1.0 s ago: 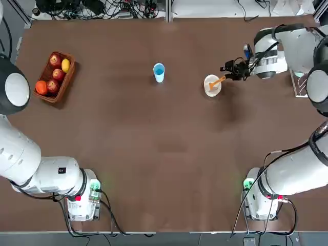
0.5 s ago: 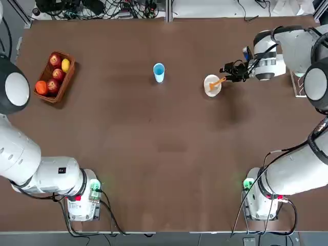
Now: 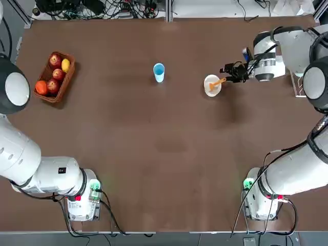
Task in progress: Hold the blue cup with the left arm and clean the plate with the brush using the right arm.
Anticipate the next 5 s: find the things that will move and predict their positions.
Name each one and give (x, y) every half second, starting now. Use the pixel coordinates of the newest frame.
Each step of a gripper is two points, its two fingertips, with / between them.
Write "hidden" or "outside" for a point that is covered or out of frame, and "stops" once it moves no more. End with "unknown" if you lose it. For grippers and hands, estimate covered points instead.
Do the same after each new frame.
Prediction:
right gripper: (220, 71)/(225, 79) (220, 71)/(226, 79) (222, 69)/(228, 77) (226, 67)/(233, 75) (229, 66)/(237, 73) (231, 66)/(239, 73) (232, 66)/(240, 73) (235, 63)/(244, 70) (237, 60)/(247, 67) (242, 56)/(253, 62) (248, 50)/(261, 56)

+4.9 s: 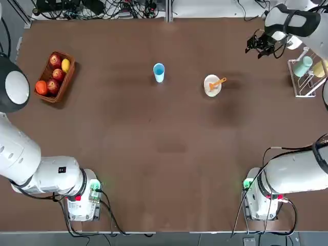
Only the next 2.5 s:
right gripper: (246, 52)/(258, 57) (257, 45)/(272, 49) (265, 32)/(282, 36) outside outside outside

